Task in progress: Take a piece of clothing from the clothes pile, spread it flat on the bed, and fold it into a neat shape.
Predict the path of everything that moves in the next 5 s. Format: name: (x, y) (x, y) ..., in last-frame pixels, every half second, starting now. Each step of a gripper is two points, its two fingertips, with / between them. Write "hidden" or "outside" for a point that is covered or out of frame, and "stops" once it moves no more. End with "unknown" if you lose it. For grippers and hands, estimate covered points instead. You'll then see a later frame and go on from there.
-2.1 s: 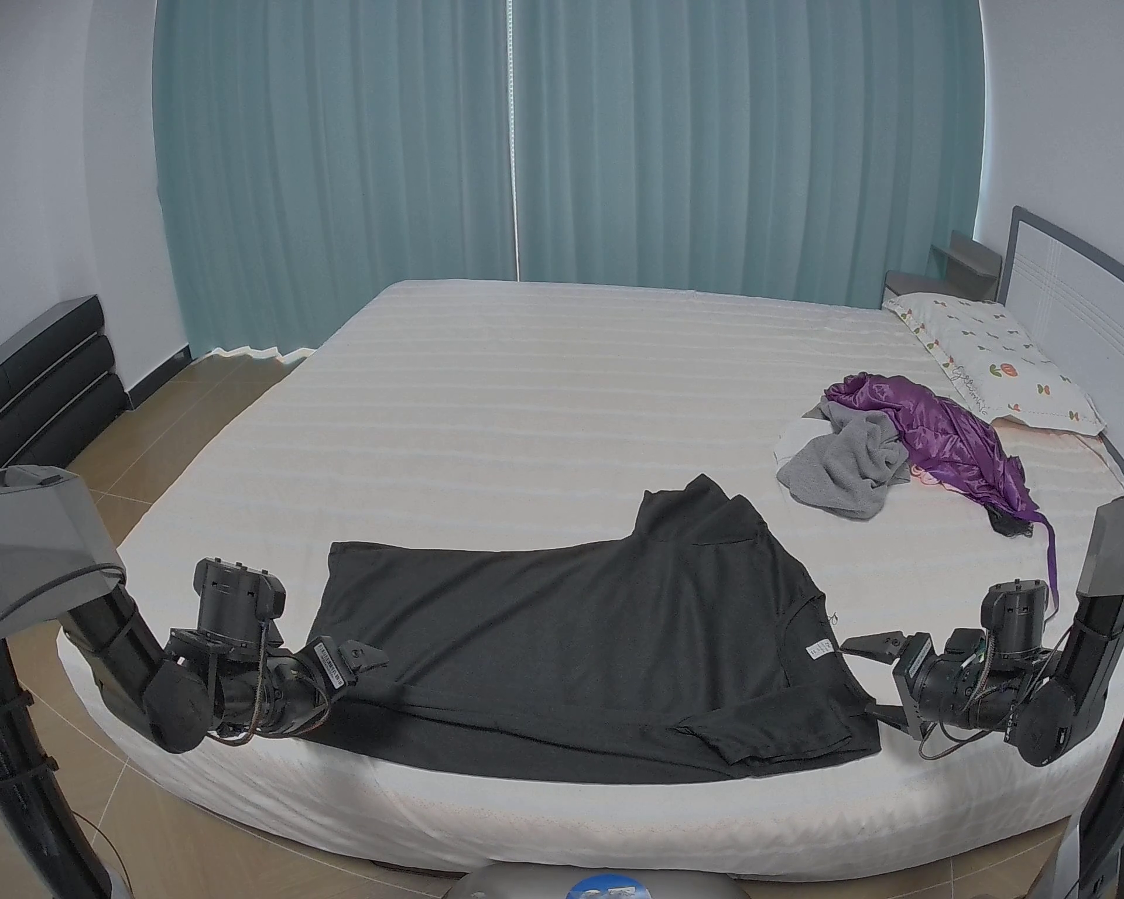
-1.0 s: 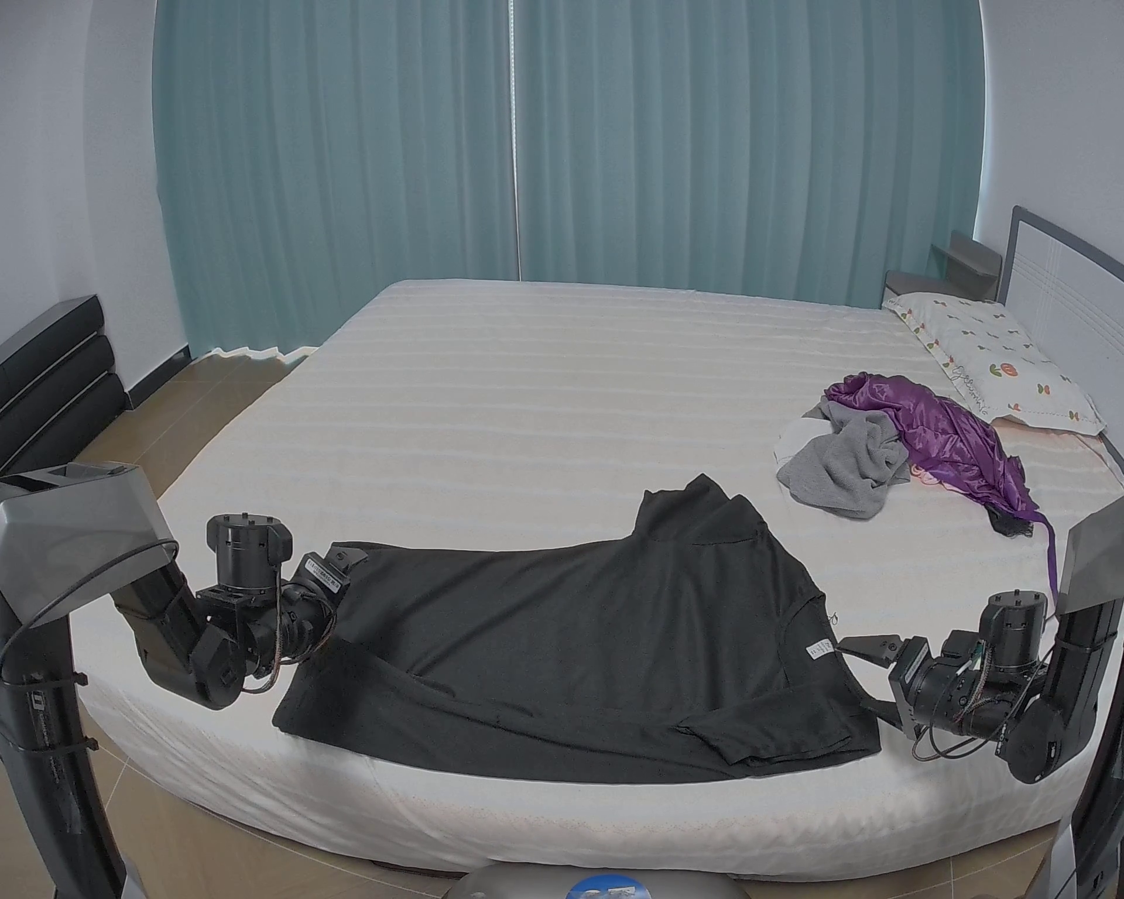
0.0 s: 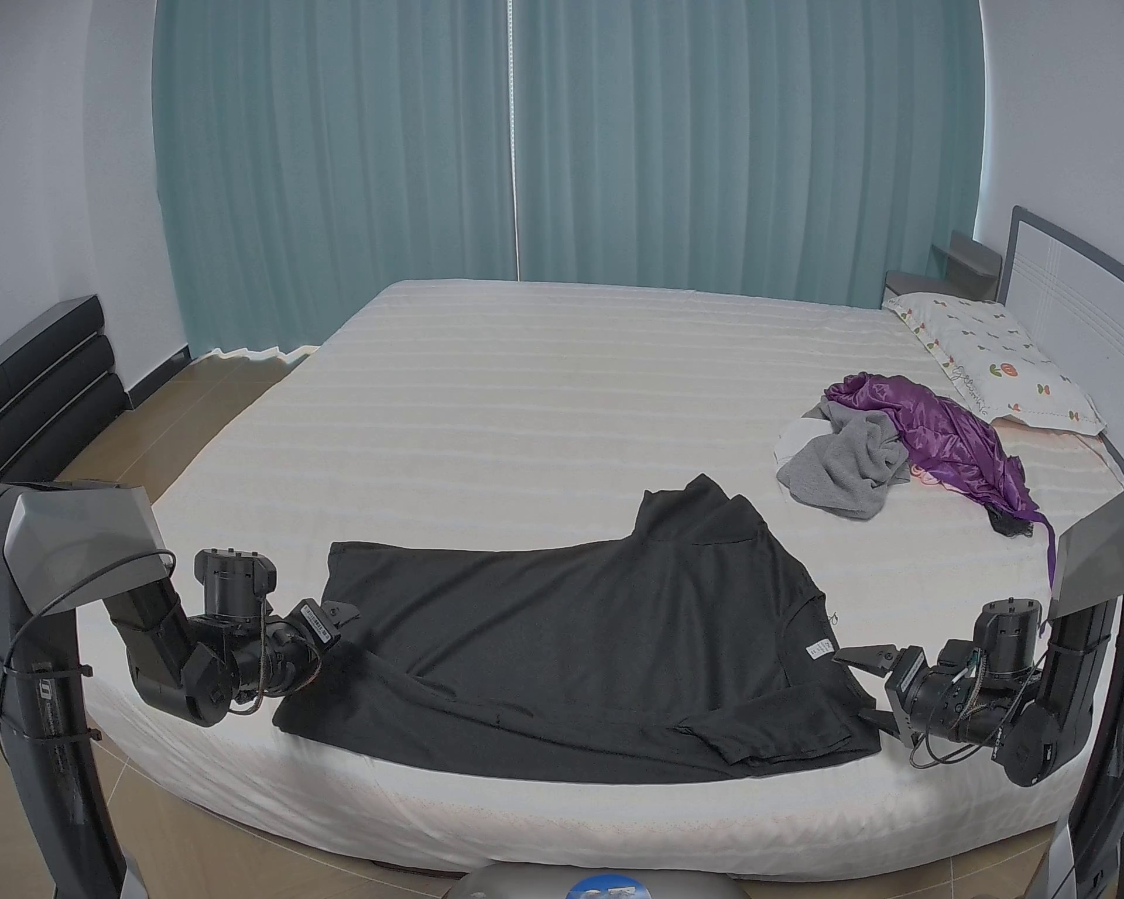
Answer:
robot's left gripper: (309, 654)/(353, 611) (315, 639)/(318, 636) (306, 633)/(309, 630) (307, 633)/(309, 630) (306, 634)/(309, 630) (290, 636)/(293, 633) (279, 639)/(282, 636) (267, 644)/(271, 642) (266, 652)/(270, 650) (272, 653)/(275, 650) (292, 650)/(296, 648)
robot's right gripper: (838, 657)/(862, 712) (841, 649)/(868, 701) (814, 647)/(852, 681) (781, 661)/(822, 684) (807, 686)/(810, 687) (824, 668)/(826, 669) (852, 655)/(854, 656) (867, 656)/(869, 657) (869, 644)/(871, 645) (860, 640)/(862, 641) (837, 633)/(839, 634)

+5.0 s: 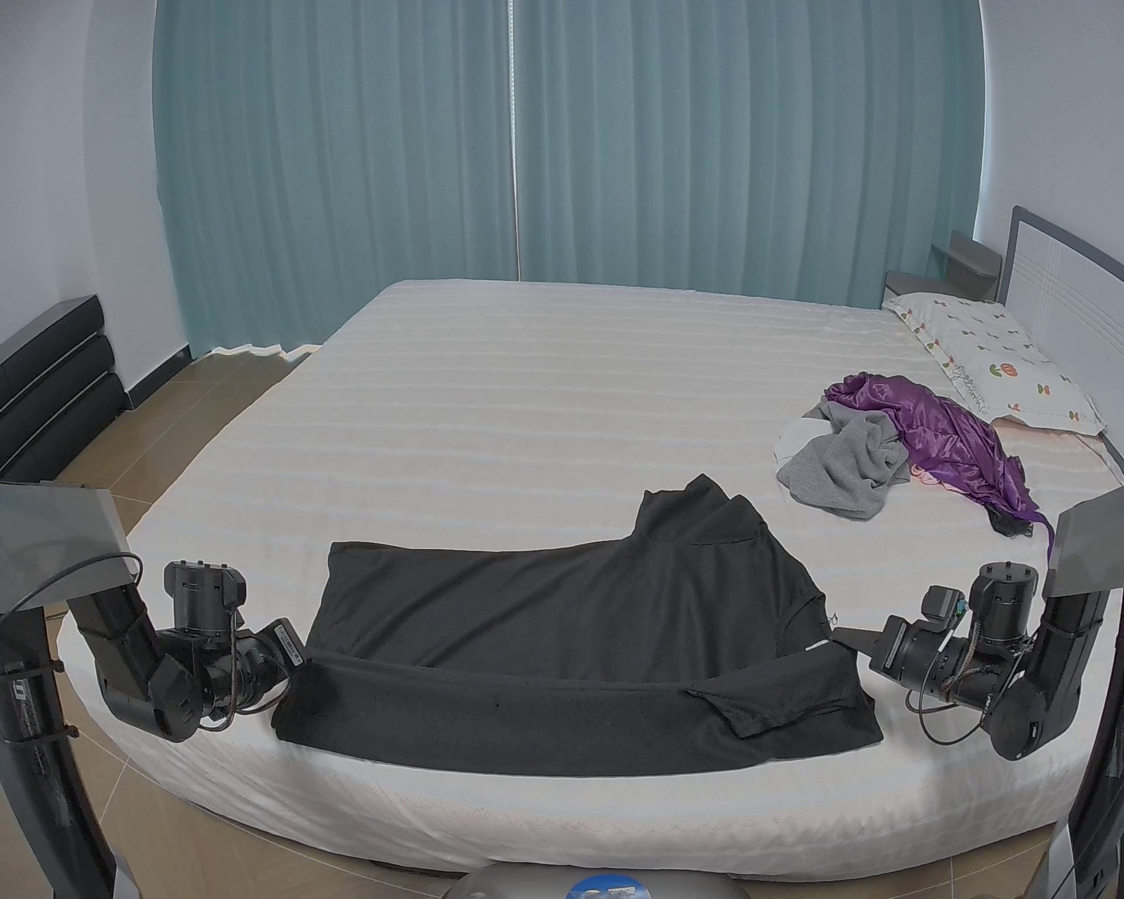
black T-shirt: (595, 646) (595, 646) (595, 646) (595, 645) (595, 639) (594, 623) stops
robot's left gripper: (292, 650)/(296, 648) (304, 654)/(307, 652) (281, 666)/(331, 623) (281, 687)/(319, 627) (296, 713)/(331, 650) stops
robot's right gripper: (837, 633)/(839, 634) (822, 634)/(827, 637) (808, 618)/(842, 652) (802, 629)/(831, 686) (782, 656)/(811, 715) (778, 636)/(808, 695) (771, 636)/(804, 693) (768, 632)/(799, 684) (786, 659)/(788, 662) (791, 670)/(793, 673) (767, 646)/(802, 702)

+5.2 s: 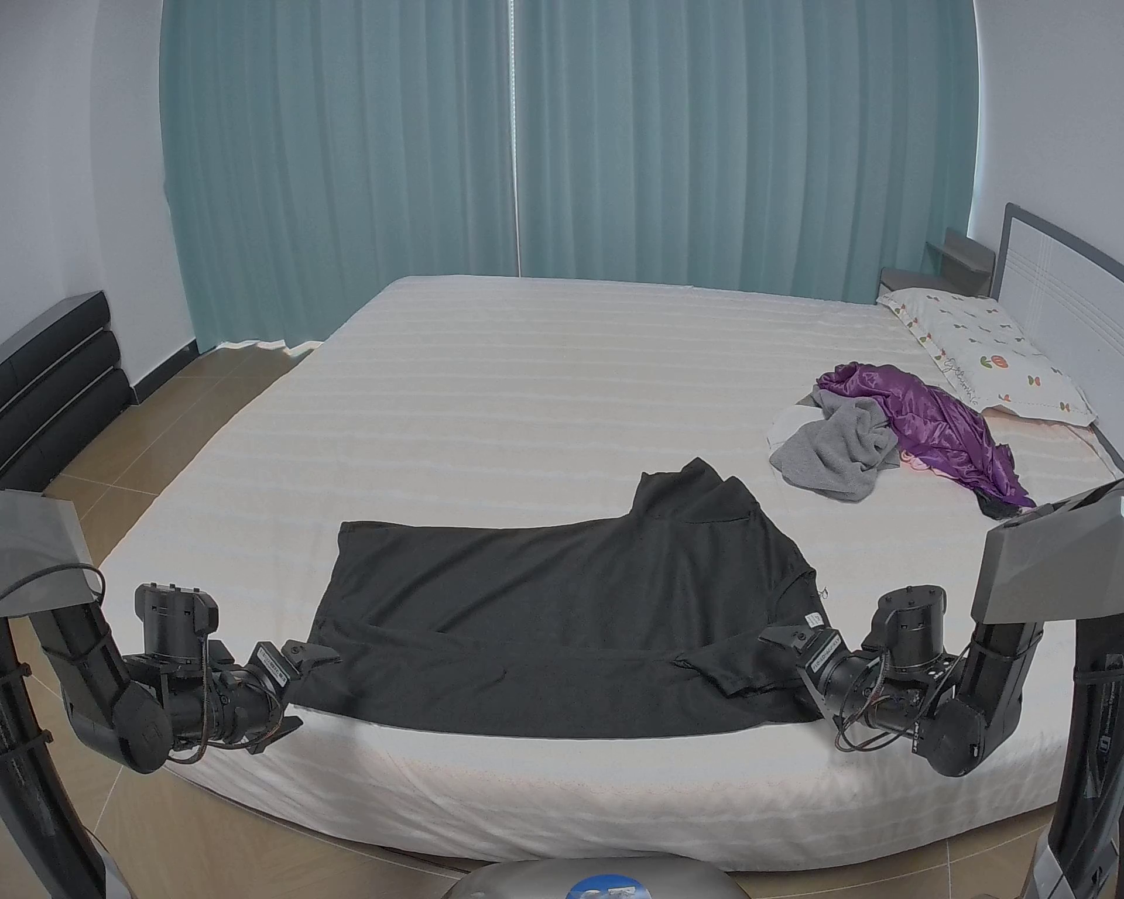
black T-shirt: (594, 620) (594, 620) (594, 620) (594, 620) (594, 620) (594, 620) (594, 623) (594, 634) (594, 643) (609, 648) (609, 648)
robot's left gripper: (299, 717)/(334, 655) (299, 718)/(335, 656) (299, 718)/(335, 656) (299, 718)/(335, 656) (299, 718)/(335, 656) (297, 717)/(332, 654) (294, 713)/(328, 649) (293, 708)/(327, 644) (284, 699)/(313, 632) (288, 703)/(319, 636) (294, 701)/(326, 635)
robot's right gripper: (766, 637)/(800, 694) (782, 661)/(784, 664) (793, 661)/(795, 665) (795, 668)/(797, 672) (779, 670)/(817, 723) (813, 621)/(843, 683) (821, 611)/(849, 674) stops

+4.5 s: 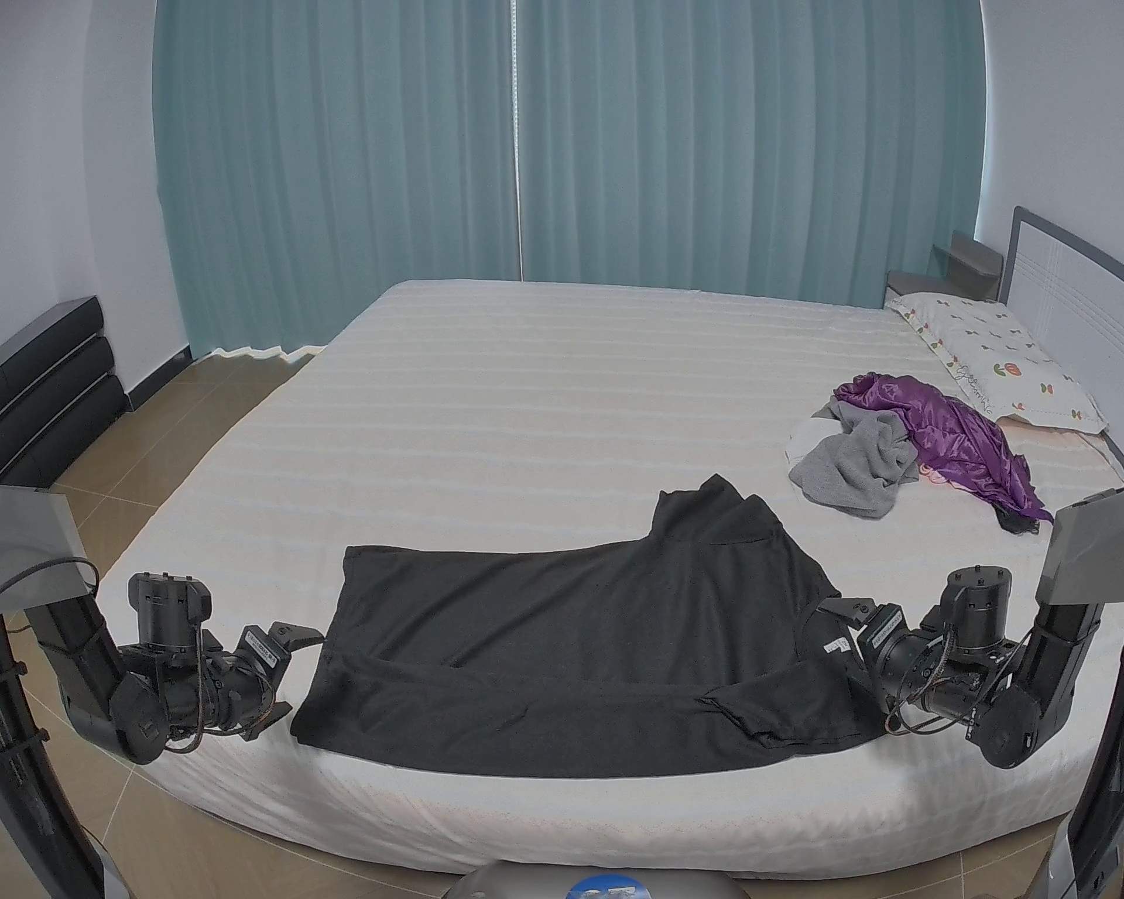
black T-shirt: (609, 648) (609, 648) (583, 653) (583, 670) stops
robot's left gripper: (288, 703)/(319, 636) (294, 701)/(326, 635) (293, 700)/(325, 634) (275, 643)/(307, 577) (288, 562)/(327, 507) (304, 565)/(347, 519) (323, 570)/(335, 558) (317, 562)/(319, 560) (316, 565)/(318, 562) stops
robot's right gripper: (824, 608)/(851, 672) (823, 608)/(850, 671) (822, 610)/(849, 673) (820, 615)/(846, 678) (827, 615)/(850, 680) (827, 616)/(847, 680) (824, 626)/(844, 690) (802, 600)/(828, 659) (746, 531)/(789, 576) (711, 498)/(761, 529) (723, 519)/(756, 539)

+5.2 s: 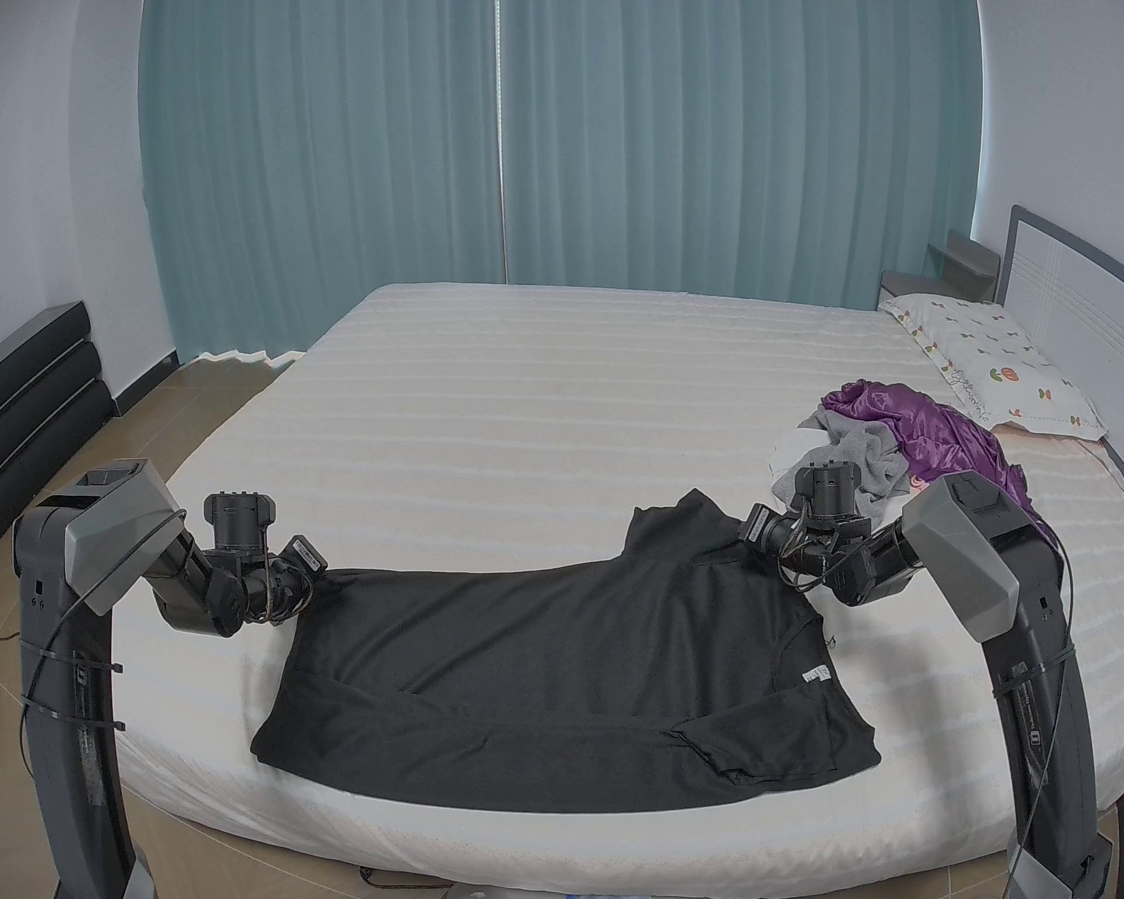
black T-shirt: (583, 676) (581, 672) (577, 668) (568, 663) (566, 662) (565, 667) (564, 675) (564, 685) (565, 694) (566, 703) (567, 709)
robot's left gripper: (316, 573)/(318, 570) (313, 566)/(316, 563) (301, 557)/(304, 554) (289, 543)/(292, 540) (287, 538)/(289, 535) (288, 540)/(290, 537) (285, 548)/(288, 545) (277, 564)/(279, 560) (273, 617)/(276, 614) (283, 665)/(285, 662) (256, 649)/(300, 600)
robot's right gripper: (745, 530)/(748, 532) (754, 520)/(757, 522) (766, 506)/(769, 508) (774, 511)/(777, 513) (785, 514)/(788, 517) (777, 524)/(780, 527) (790, 550)/(793, 553) (807, 572)/(809, 575) (816, 627)/(819, 629) (813, 668)/(821, 673) (795, 603)/(837, 640)

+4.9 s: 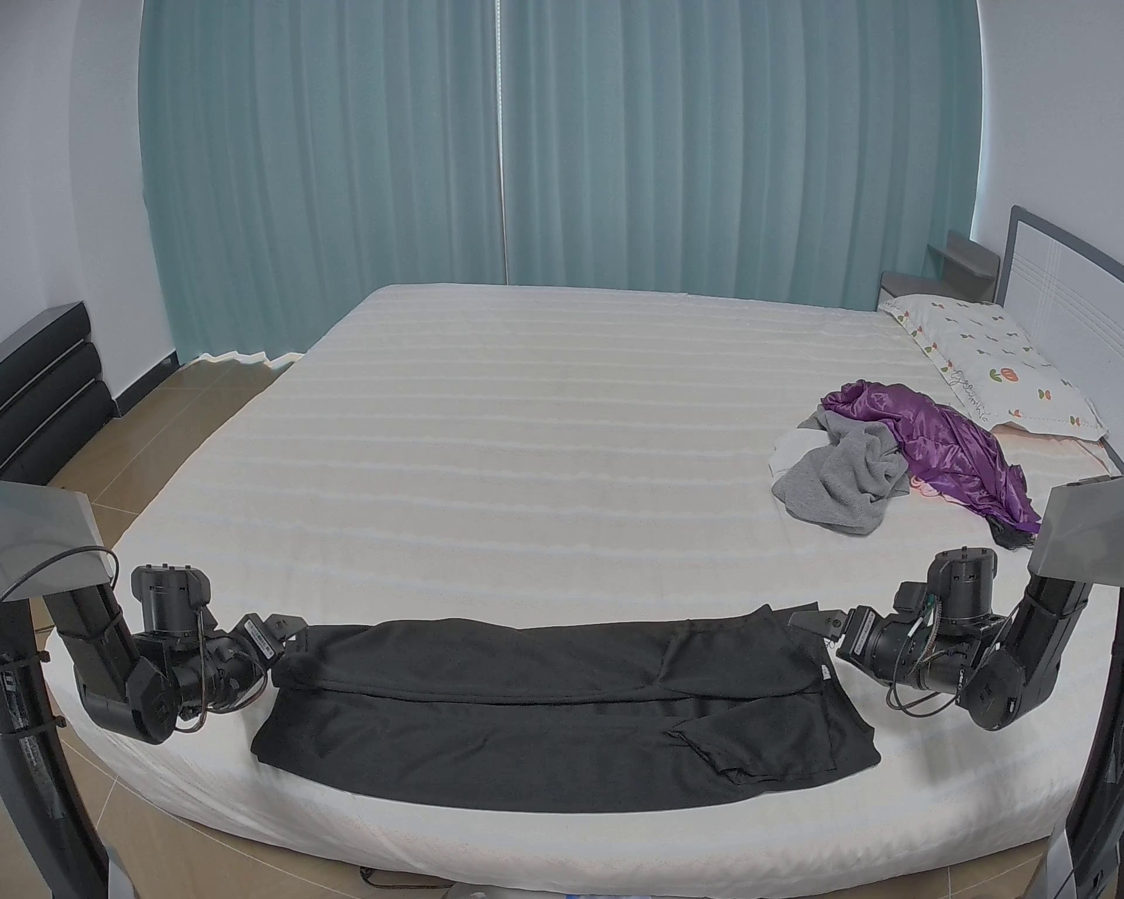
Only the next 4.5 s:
black T-shirt: (567, 709) (567, 709) (567, 709) (566, 708) (564, 707) (564, 706) (565, 706) (565, 701) (565, 693) (565, 685)
robot's left gripper: (258, 670)/(302, 624) (281, 626)/(324, 578) (296, 634)/(341, 597) (299, 612)/(301, 610) (286, 598)/(289, 595) (288, 601)/(290, 598) (289, 603)/(291, 601) (288, 606)/(292, 601) (265, 631)/(301, 577) (271, 649)/(312, 595)
robot's right gripper: (795, 621)/(840, 653) (789, 585)/(822, 631) (790, 595)/(821, 641) (790, 596)/(821, 642) (794, 588)/(825, 634) (792, 583)/(823, 625) (812, 599)/(814, 602) (809, 593)/(822, 609) (813, 564)/(837, 620) (825, 563)/(847, 624)

